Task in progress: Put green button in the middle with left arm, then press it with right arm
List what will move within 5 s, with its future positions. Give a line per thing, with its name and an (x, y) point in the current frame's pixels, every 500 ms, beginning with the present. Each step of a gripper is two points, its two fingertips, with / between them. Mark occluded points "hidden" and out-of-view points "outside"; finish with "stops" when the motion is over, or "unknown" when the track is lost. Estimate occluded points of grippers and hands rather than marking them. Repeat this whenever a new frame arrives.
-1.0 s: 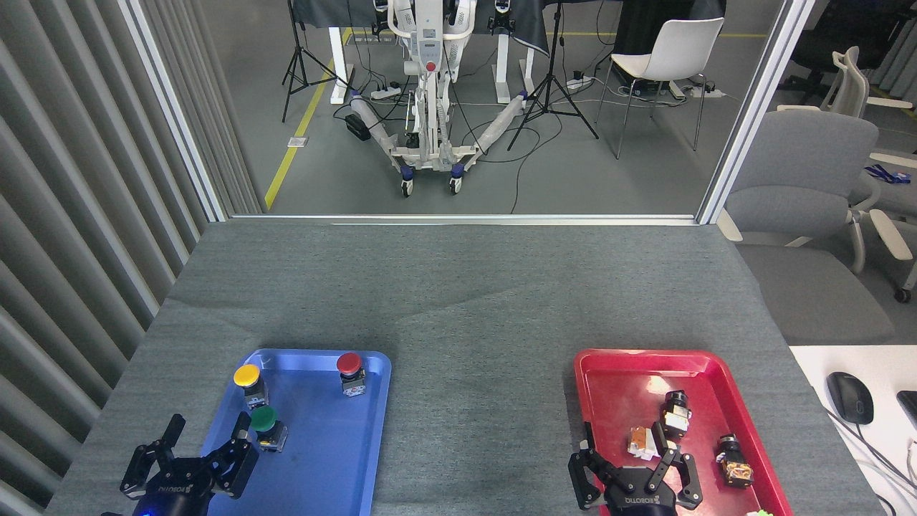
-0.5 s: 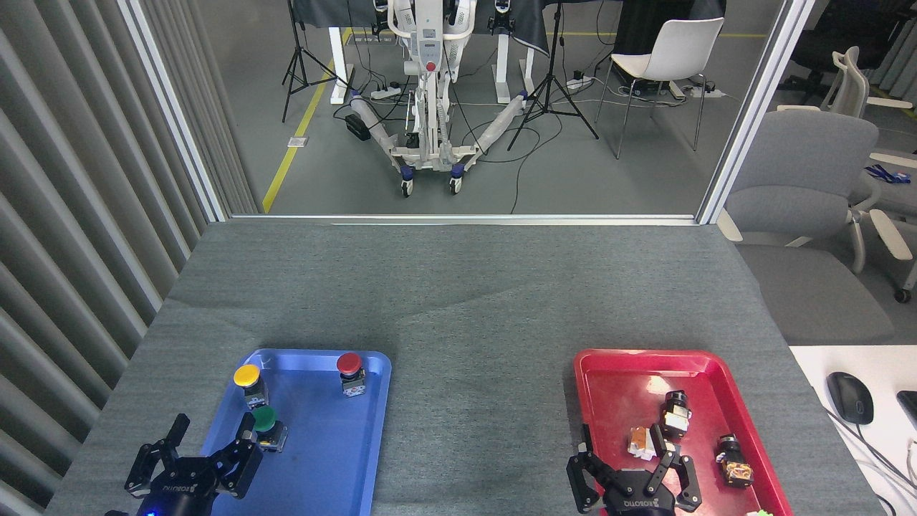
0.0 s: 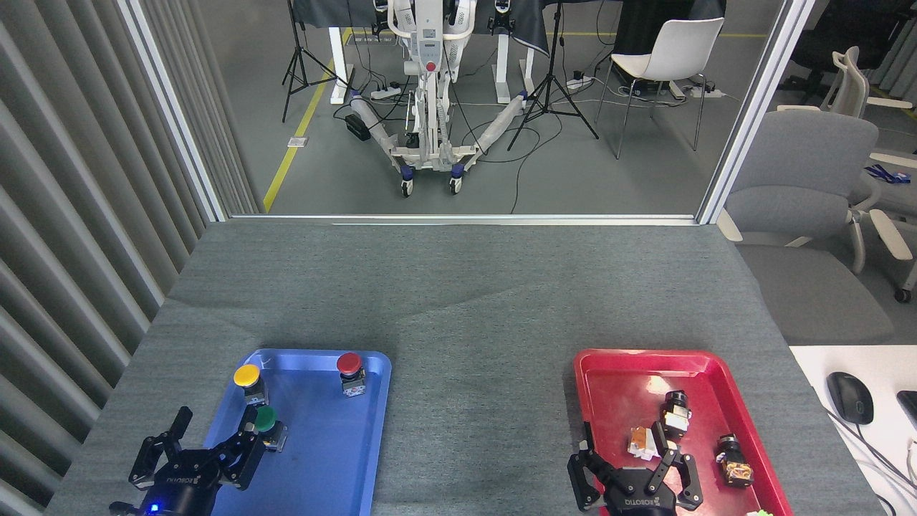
green push button: (266, 429) (266, 429) (266, 429) (266, 429) (266, 429) (266, 429) (266, 429) (266, 429) (270, 425) (321, 412) (459, 416)
robot's left gripper: (188, 404)/(248, 402) (187, 403)/(247, 401) (186, 403)/(246, 402) (190, 404)/(249, 404) (190, 403)/(249, 403) (206, 443)/(264, 444) (227, 441)/(282, 443) (240, 421)/(280, 422) (268, 418)/(268, 418) (337, 398)/(337, 398) (472, 408)/(472, 408)

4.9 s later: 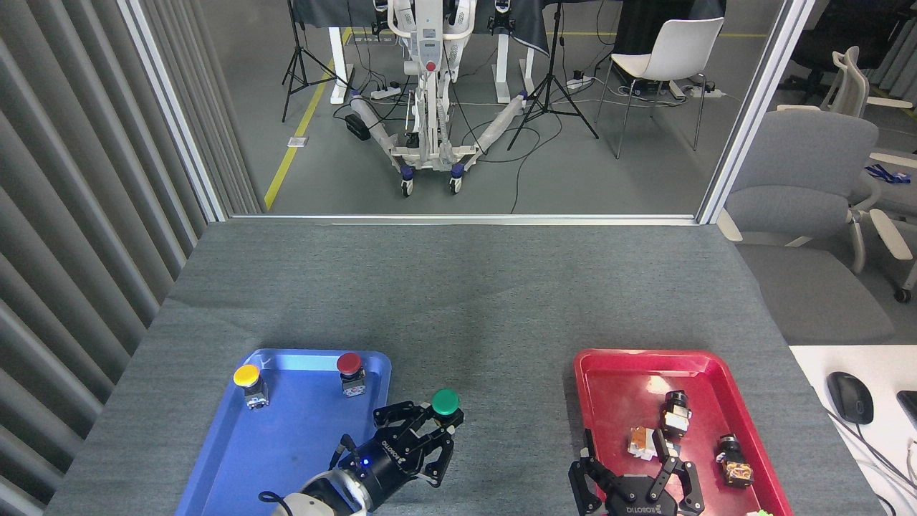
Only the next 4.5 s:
green push button: (446, 410) (501, 437) (500, 447) stops
robot's left gripper: (454, 401)/(454, 401) (508, 427)/(509, 428) (482, 422)/(523, 459) (408, 413)/(457, 446) (244, 413)/(302, 418) (216, 415)/(273, 410) (217, 418)/(273, 413) (217, 419)/(273, 413) (218, 417)/(274, 412) (218, 408)/(274, 403)
robot's right gripper: (652, 432)/(589, 432) (655, 433)/(591, 433) (651, 432)/(587, 434) (621, 425)/(582, 428) (548, 420)/(548, 420) (515, 423)/(515, 423) (505, 432)/(505, 432) (500, 440)/(500, 440) (548, 419)/(488, 430) (594, 409)/(533, 415)

